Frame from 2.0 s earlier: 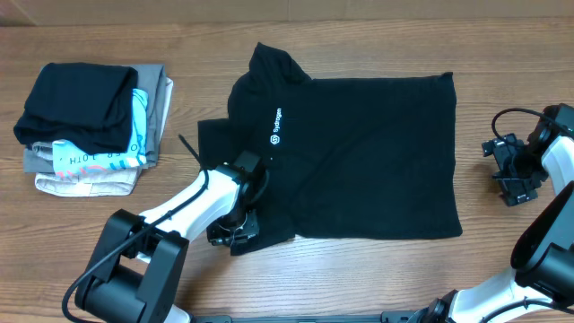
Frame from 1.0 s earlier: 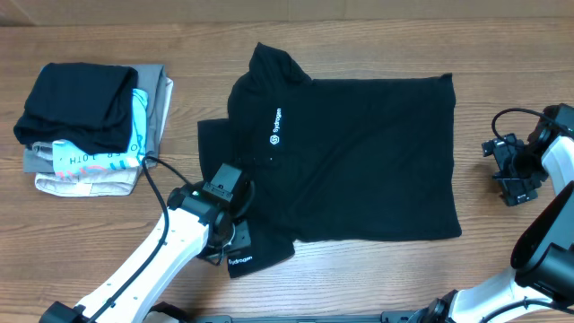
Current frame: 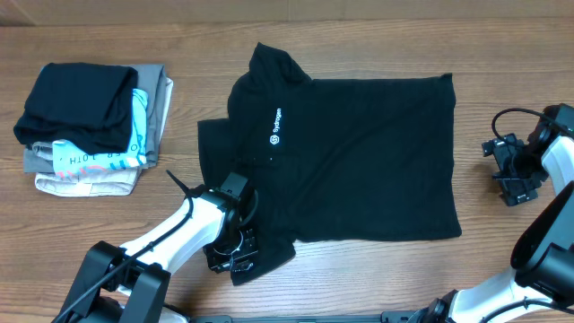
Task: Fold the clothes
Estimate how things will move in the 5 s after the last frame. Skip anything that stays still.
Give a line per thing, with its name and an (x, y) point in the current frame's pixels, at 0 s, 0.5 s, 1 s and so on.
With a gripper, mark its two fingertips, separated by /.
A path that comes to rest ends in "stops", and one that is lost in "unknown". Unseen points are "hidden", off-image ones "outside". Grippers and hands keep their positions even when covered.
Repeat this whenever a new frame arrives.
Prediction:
robot's left gripper: (244, 269)/(245, 269) (245, 268)/(245, 268) (245, 267)/(245, 267) (245, 267)/(248, 266) (244, 267)/(251, 265) (244, 269)/(252, 266) (238, 282)/(238, 281) (247, 191)/(260, 189) (256, 72)/(256, 72) (265, 90)/(265, 90) (261, 89)/(262, 88)
robot's right gripper: (485, 157)/(502, 196) (486, 145)/(501, 183) (439, 179)/(439, 179) (440, 216)/(440, 216) (458, 209)/(458, 209) (472, 196)/(472, 196) (471, 197)/(472, 199) (483, 120)/(494, 132) (455, 69)/(455, 69) (441, 91)/(441, 91) (452, 89)/(452, 89)

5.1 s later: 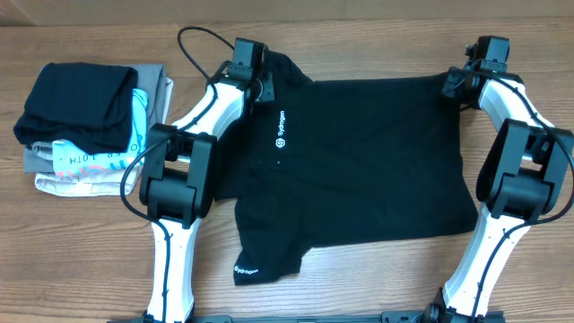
black t-shirt with white logo: (341, 161) (342, 158) (343, 153) (343, 153) (342, 152) (341, 150) stops
robot's left gripper: (260, 85)/(261, 85) (262, 71)/(262, 71) (259, 50)/(259, 50) (244, 105)/(244, 105) (238, 128)/(239, 128) (237, 109)/(237, 109) (235, 101)/(235, 101) (205, 71)/(209, 70) (206, 128)/(222, 124) (210, 174)/(223, 171) (211, 185)/(223, 182)
robot's right gripper: (454, 87)/(454, 87) (458, 79)/(458, 79) (456, 79)/(462, 81) (451, 104)/(451, 105) (440, 126)/(440, 126) (438, 119)/(438, 119) (435, 109)/(441, 112) (466, 111)/(484, 125) (472, 180)/(484, 193) (452, 203)/(464, 220) (451, 209)/(460, 224)

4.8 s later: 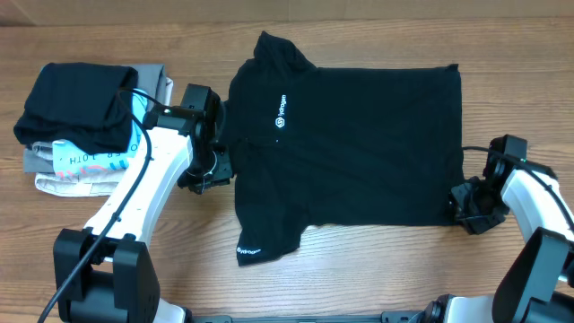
black t-shirt with white logo: (339, 148) (339, 148) (339, 148) (339, 148) (339, 148) (339, 148) (338, 152) (335, 157) (336, 148) (339, 136) (338, 134)
robot's left gripper: (211, 185)/(224, 182) (211, 185)/(223, 182) (223, 196)/(226, 195) (221, 242)/(234, 239) (235, 252)/(255, 250) (229, 256)/(251, 252) (242, 261)/(242, 261) (230, 274)/(230, 274) (220, 222)/(221, 222) (220, 161)/(220, 161) (229, 136)/(229, 136)
robot's right gripper: (451, 208)/(462, 225) (458, 212)/(462, 220) (458, 218)/(458, 218) (458, 217)/(458, 217) (458, 217)/(458, 217) (458, 217)/(458, 217) (457, 220)/(457, 220) (463, 227)/(463, 227) (475, 202)/(475, 202) (468, 179)/(468, 179) (455, 154)/(456, 154)

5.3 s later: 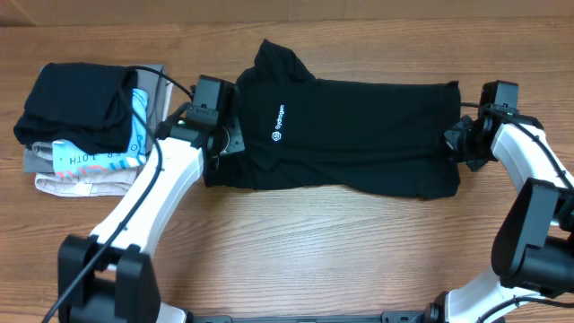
black t-shirt with white logo: (337, 133) (336, 129) (335, 129) (335, 129) (335, 129) (335, 129) (335, 129) (335, 129) (335, 130) (329, 132) (326, 133)
robot's left gripper: (223, 138)/(223, 138) (211, 139)/(211, 139) (212, 127)/(241, 120) (238, 128)/(238, 128) (253, 170)/(253, 170) (227, 166)/(228, 166) (192, 173)/(214, 166) (208, 177)/(224, 171) (214, 179)/(214, 179) (189, 175)/(189, 175) (184, 172)/(184, 172)
robot's right gripper: (451, 148)/(451, 148) (451, 137)/(451, 137) (433, 107)/(455, 127) (423, 125)/(423, 125) (419, 170)/(419, 170) (432, 165)/(432, 165) (432, 166)/(433, 167) (431, 165)/(434, 167) (431, 166)/(433, 167) (431, 166)/(433, 167) (439, 169)/(443, 171)

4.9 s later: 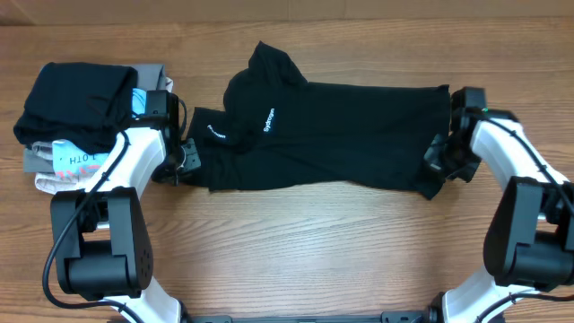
robot's right gripper: (437, 172)/(439, 173) (435, 171)/(450, 183) (428, 179)/(436, 186) (432, 181)/(433, 181) (430, 174)/(439, 181) (429, 182)/(439, 189) (431, 186)/(432, 186) (437, 175)/(437, 175) (445, 165)/(445, 165) (453, 159)/(453, 159) (455, 157)/(455, 157)

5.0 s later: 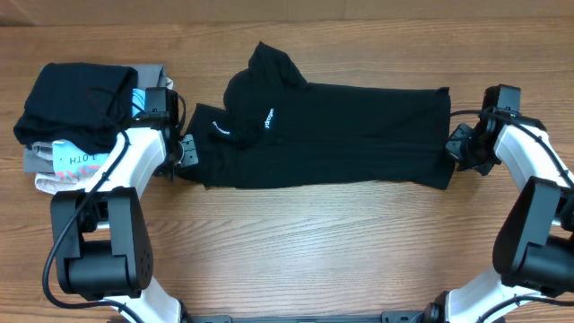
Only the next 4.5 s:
robot's left gripper: (178, 164)/(178, 164) (174, 159)/(174, 158) (163, 160)/(181, 155) (160, 108)/(189, 95) (148, 121)/(183, 104) (130, 127)/(167, 105) (129, 127)/(167, 105) (129, 127)/(167, 105) (129, 129)/(167, 106) (134, 137)/(171, 115)
robot's right gripper: (455, 157)/(455, 157) (458, 155)/(458, 155) (451, 140)/(472, 154) (383, 99)/(395, 101) (292, 139)/(292, 139) (272, 139)/(273, 139) (260, 150)/(260, 149) (253, 155)/(253, 155) (260, 141)/(260, 141) (267, 128)/(267, 128)

